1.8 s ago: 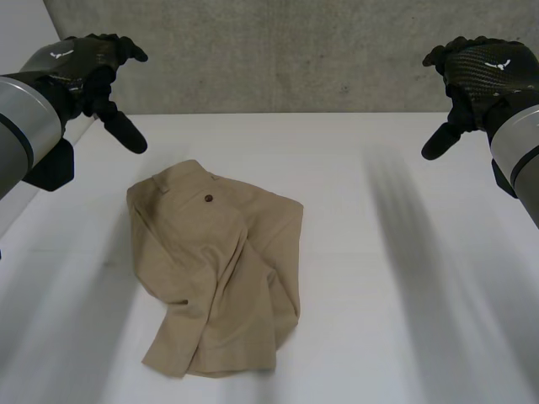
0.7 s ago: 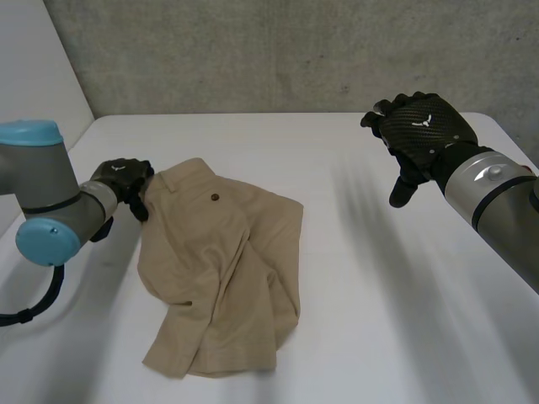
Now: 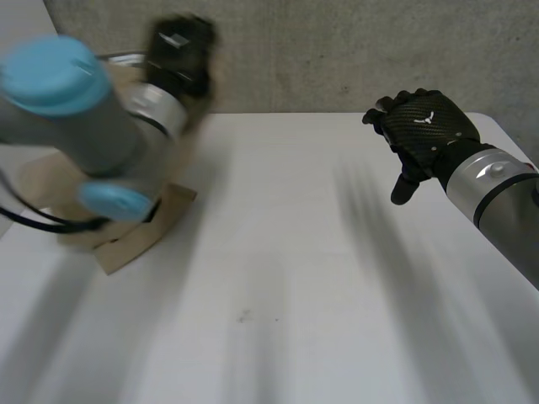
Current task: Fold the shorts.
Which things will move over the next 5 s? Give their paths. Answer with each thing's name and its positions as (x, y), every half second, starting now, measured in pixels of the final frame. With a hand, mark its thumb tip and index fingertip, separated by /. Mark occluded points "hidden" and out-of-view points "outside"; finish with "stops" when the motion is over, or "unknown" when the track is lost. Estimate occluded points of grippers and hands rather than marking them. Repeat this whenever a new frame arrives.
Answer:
tan shorts: (122, 156) (257, 233) (255, 233) (254, 232) (253, 228) (254, 228) (258, 229) (261, 234) (262, 244) (264, 221) (268, 106)
left robot hand: (205, 89)/(213, 46) (296, 242)/(334, 173) (225, 264)/(249, 206) (168, 277)/(180, 229) (163, 254)/(181, 208) (167, 252)/(190, 212) (185, 250)/(198, 229) (191, 264)/(201, 248) (177, 235)/(185, 215) (157, 162)/(164, 141) (143, 38)/(153, 34)
right robot hand: (397, 199)/(365, 120) (416, 190)/(387, 112) (393, 251)/(367, 198) (373, 295)/(352, 265) (371, 274)/(357, 254) (368, 265)/(359, 251) (369, 267)/(360, 255) (371, 270)/(363, 258) (378, 221)/(369, 205) (388, 140)/(379, 122) (392, 48)/(384, 34)

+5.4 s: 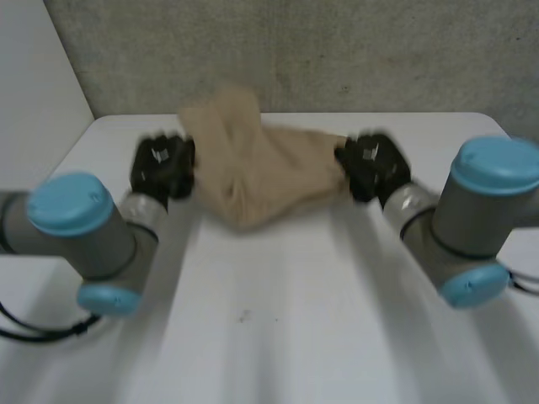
tan shorts: (257, 160) (273, 210) (277, 213) (279, 218) (279, 244) (285, 258) (296, 76) (282, 177) (281, 241) (280, 238) (277, 235)
left robot hand: (187, 188)/(191, 170) (165, 247)/(174, 217) (180, 269)/(190, 242) (185, 281)/(193, 264) (162, 317)/(173, 296) (147, 322)/(164, 299) (126, 0)/(139, 0) (173, 208)/(181, 188) (177, 337)/(191, 314) (176, 271)/(185, 249) (172, 265)/(179, 245)
right robot hand: (355, 190)/(345, 168) (384, 257)/(375, 243) (392, 255)/(384, 242) (394, 261)/(387, 248) (404, 287)/(393, 275) (430, 283)/(412, 269) (463, 0)/(451, 0) (401, 199)/(387, 180) (416, 317)/(386, 282) (395, 299)/(374, 256) (393, 291)/(380, 264)

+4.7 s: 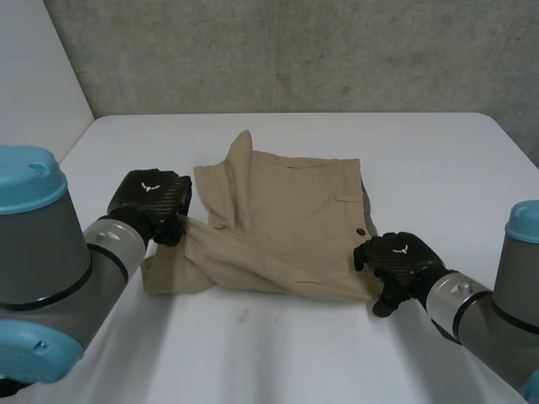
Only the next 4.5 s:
tan shorts: (276, 232) (278, 237) (291, 278) (285, 279) (280, 279) (276, 279) (276, 279) (275, 279) (274, 270) (275, 258)
left robot hand: (178, 236)/(184, 215) (168, 284)/(176, 264) (178, 355)/(216, 270) (202, 262)/(223, 221) (208, 207)/(221, 185) (188, 210)/(205, 169) (173, 231)/(181, 213) (155, 236)/(172, 199) (171, 329)/(194, 272) (192, 357)/(208, 314)
right robot hand: (380, 311)/(359, 267) (403, 278)/(394, 263) (427, 316)/(411, 300) (425, 318)/(410, 302) (423, 320)/(409, 304) (423, 323)/(408, 307) (423, 326)/(406, 308) (420, 322)/(405, 304) (402, 276)/(391, 257) (389, 245)/(382, 225)

